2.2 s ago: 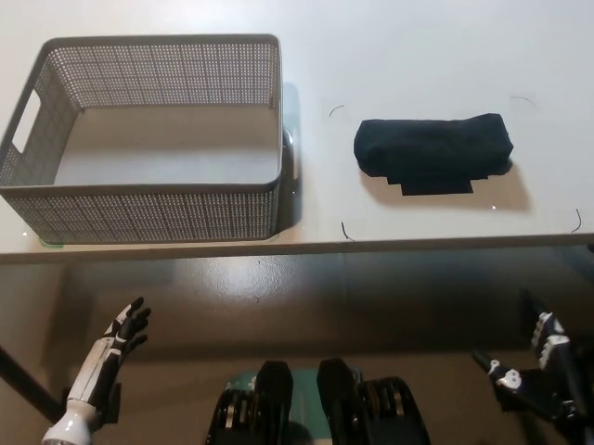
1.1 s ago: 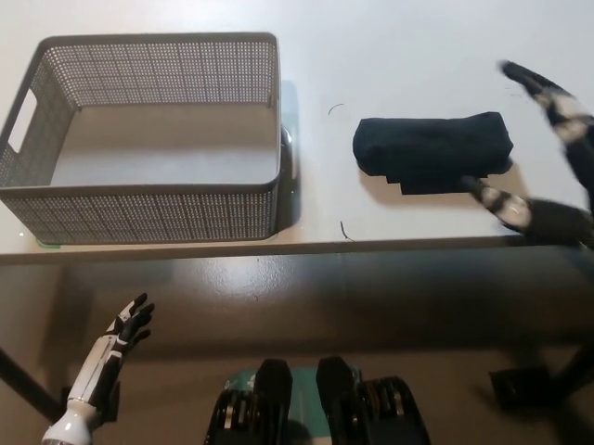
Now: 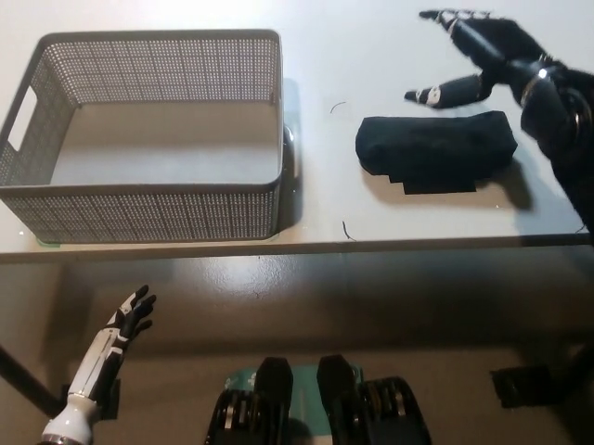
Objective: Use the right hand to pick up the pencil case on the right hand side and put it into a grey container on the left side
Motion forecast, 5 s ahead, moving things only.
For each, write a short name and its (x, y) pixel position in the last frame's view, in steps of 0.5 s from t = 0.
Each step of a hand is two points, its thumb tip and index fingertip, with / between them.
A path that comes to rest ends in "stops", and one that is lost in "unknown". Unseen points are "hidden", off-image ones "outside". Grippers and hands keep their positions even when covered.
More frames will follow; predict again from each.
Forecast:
black fabric pencil case: (433, 147) (433, 147) (433, 147) (434, 148) (434, 150) (437, 151) (447, 155) (453, 153) (443, 102) (376, 20) (232, 12)
left robot hand: (133, 311)/(148, 286) (134, 308)/(149, 282) (136, 306)/(151, 280) (137, 303)/(153, 276) (140, 294)/(156, 266) (144, 280)/(160, 253) stops
right robot hand: (405, 95)/(420, 14) (426, 78)/(442, 8) (417, 113)/(431, 55) (397, 153)/(406, 99) (384, 174)/(389, 121) (389, 180)/(393, 127) (399, 169)/(408, 123) (402, 149)/(417, 108) (381, 86)/(398, 59) (296, 5)/(314, 0) (141, 3)/(161, 0)

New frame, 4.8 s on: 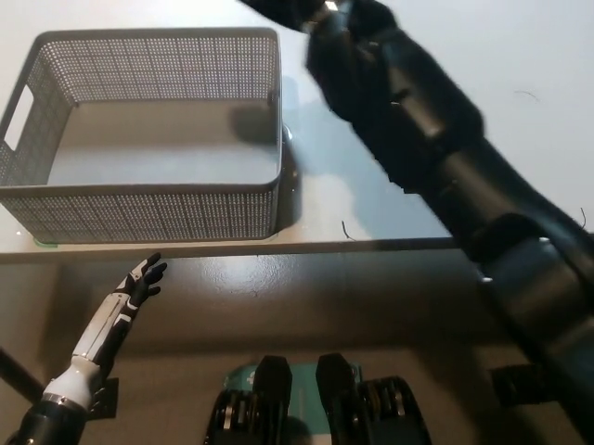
black fabric pencil case: (302, 0) (163, 36) (166, 98) (184, 160) (165, 167) stops
left robot hand: (143, 281)/(160, 253) (149, 282)/(166, 255) (155, 282)/(173, 255) (160, 281)/(178, 254) (164, 273)/(183, 245) (166, 279)/(185, 250) (167, 285)/(187, 256) (165, 294)/(185, 264) (164, 302)/(183, 274) (148, 286)/(165, 260) (142, 281)/(158, 255)
right robot hand: (212, 0)/(232, 0) (76, 20)/(94, 3) (109, 87)/(112, 21) (148, 137)/(145, 49) (170, 120)/(174, 32) (218, 98)/(230, 6) (290, 112)/(311, 17) (387, 152)/(427, 62) (430, 277)/(464, 210) (454, 326)/(483, 270) (463, 330)/(489, 275)

